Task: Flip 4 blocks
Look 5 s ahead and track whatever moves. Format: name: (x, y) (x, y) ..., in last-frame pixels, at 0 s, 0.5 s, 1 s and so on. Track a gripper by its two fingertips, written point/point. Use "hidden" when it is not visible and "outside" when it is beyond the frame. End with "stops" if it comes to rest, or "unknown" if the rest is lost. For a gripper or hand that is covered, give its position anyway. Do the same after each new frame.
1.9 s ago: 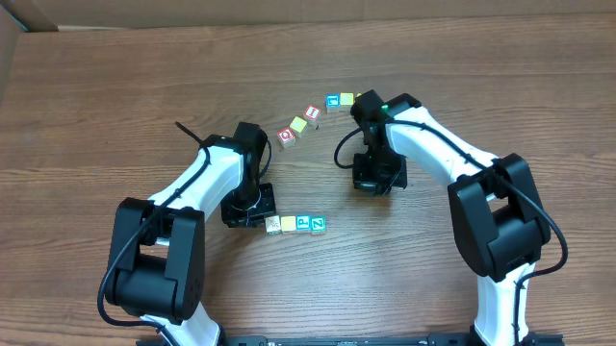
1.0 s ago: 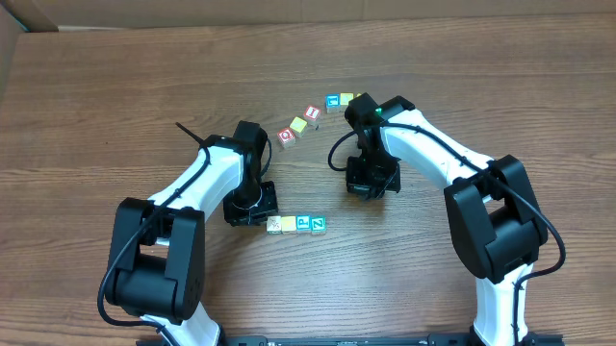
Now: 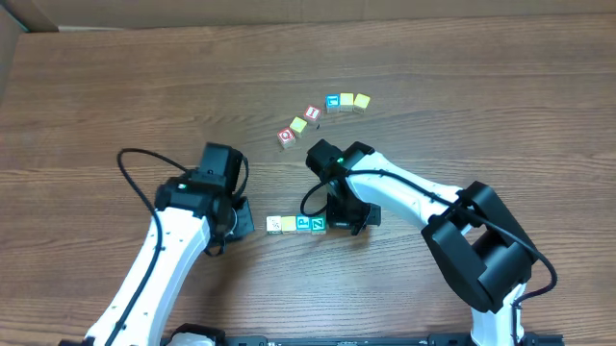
robot's left gripper: (232, 232)/(233, 232) (247, 240)/(247, 240) (251, 222)/(251, 222) (249, 218)/(249, 218) (250, 230)/(250, 230) (256, 226)/(256, 226) (257, 226)/(257, 226) (259, 233)/(259, 233) stops
robot's right gripper: (354, 226)/(354, 226) (362, 203)/(362, 203) (348, 205)/(348, 205) (345, 217)/(345, 217) (346, 221)/(346, 221) (345, 222)/(345, 222) (338, 222)/(338, 222) (333, 226)/(333, 226) stops

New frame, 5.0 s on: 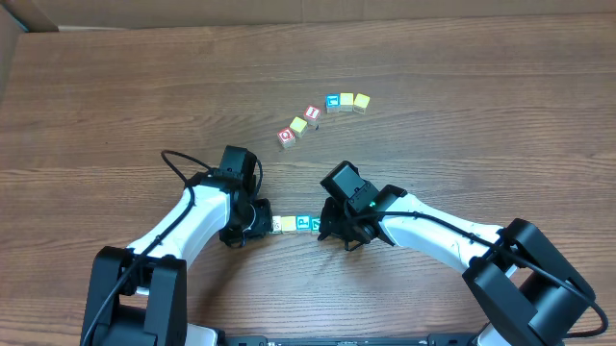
white picture block: (274, 225) (273, 225) (274, 221) (277, 212) (280, 203) (285, 194) (290, 189) stops
yellow block: (289, 225) (288, 225) (288, 223) (290, 216) (291, 211) (291, 206) stops
green Z block: (319, 225) (317, 226) (317, 226) (316, 226) (312, 228) (307, 229) stops
robot's left gripper: (260, 232)/(260, 232) (260, 230)/(260, 230) (261, 227)/(261, 227) (264, 208)/(264, 208) (266, 204)/(266, 204) (268, 195)/(268, 195) (277, 190)/(277, 190) (270, 175)/(270, 175) (264, 167)/(264, 167) (282, 170)/(282, 170) (285, 178)/(285, 178)
robot's right gripper: (330, 228)/(330, 228) (328, 226)/(328, 226) (328, 228)/(328, 228) (327, 230)/(327, 230) (324, 232)/(327, 234) (315, 238)/(319, 241) (308, 242)/(312, 245) (310, 242)/(310, 242) (360, 190)/(360, 190) (382, 180)/(385, 181) (384, 181)/(386, 182)

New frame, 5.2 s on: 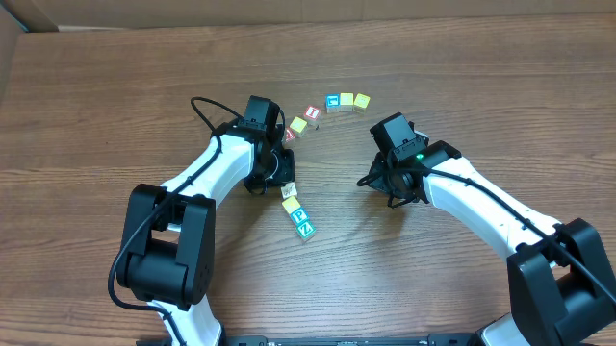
robot's left gripper: (284, 180)/(284, 180) (275, 170)/(275, 170) (275, 167)/(275, 167) (255, 173)/(255, 173) (236, 173)/(236, 173) (235, 173)/(237, 172) (235, 173)/(237, 173) (241, 187)/(241, 187) (260, 208)/(260, 207) (267, 179)/(267, 179) (280, 190)/(280, 190)
robot's right gripper: (384, 181)/(386, 182) (375, 179)/(376, 179) (326, 182)/(326, 182) (315, 182)/(315, 182) (308, 186)/(308, 186) (304, 189)/(304, 189) (298, 195)/(298, 195) (306, 196)/(306, 196) (335, 185)/(335, 185) (354, 177)/(354, 177) (355, 178)/(355, 178)

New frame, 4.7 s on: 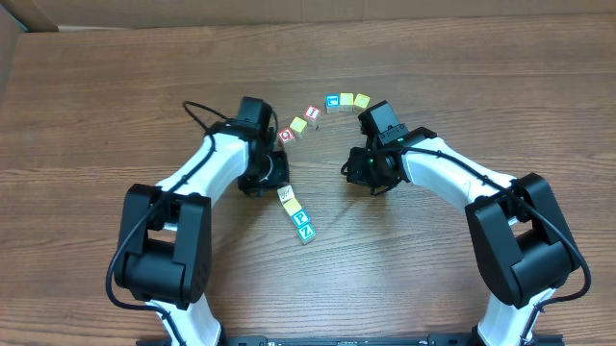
robot's left gripper: (278, 184)/(278, 184) (279, 188)/(279, 188) (279, 186)/(279, 186) (262, 182)/(262, 182) (250, 184)/(250, 184) (250, 185)/(250, 185) (250, 185)/(250, 185) (250, 185)/(250, 185) (250, 185)/(250, 185) (261, 185)/(261, 185) (275, 168)/(275, 168)
robot's right gripper: (354, 177)/(354, 177) (355, 178)/(355, 178) (366, 222)/(366, 222) (319, 238)/(319, 238) (287, 251)/(287, 251) (290, 247)/(290, 247) (295, 242)/(295, 242) (299, 239)/(299, 239) (298, 239)/(298, 239) (314, 220)/(314, 220) (324, 244)/(324, 244)

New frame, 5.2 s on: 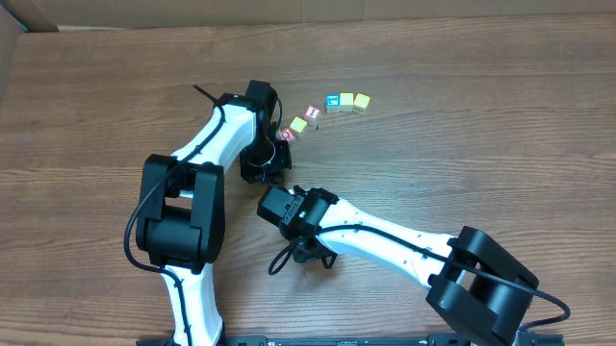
robot's left gripper: (280, 181)/(280, 181) (281, 183)/(281, 183) (281, 187)/(281, 187) (284, 189)/(284, 189) (284, 191)/(284, 191) (285, 192)/(285, 192) (285, 191)/(285, 191) (287, 188)/(287, 188) (290, 188)/(290, 188) (294, 183)/(294, 183) (292, 173)/(292, 173)
robot's right gripper: (321, 246)/(321, 246) (319, 254)/(319, 254) (312, 255)/(312, 255) stops

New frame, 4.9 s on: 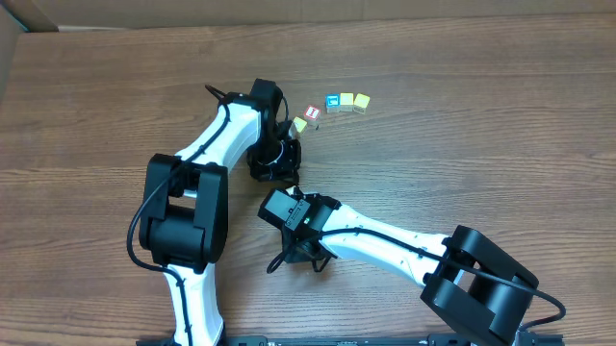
robot's left gripper: (294, 180)/(294, 180) (281, 160)/(281, 160) (288, 173)/(288, 173) (284, 184)/(285, 184) (287, 184)/(287, 184) (292, 186)/(292, 186) (293, 185)/(293, 185) (287, 177)/(287, 177) (213, 152)/(213, 152) (183, 168)/(221, 144) (183, 165)/(220, 141)
robot's right gripper: (307, 250)/(307, 250) (308, 247)/(308, 247) (314, 253)/(314, 253) (313, 252)/(313, 252) (311, 251)/(311, 251) (310, 251)/(310, 251) (310, 250)/(310, 250) (313, 250)/(313, 250) (264, 199)/(274, 196) (254, 191)/(277, 185) (252, 182)/(252, 182)

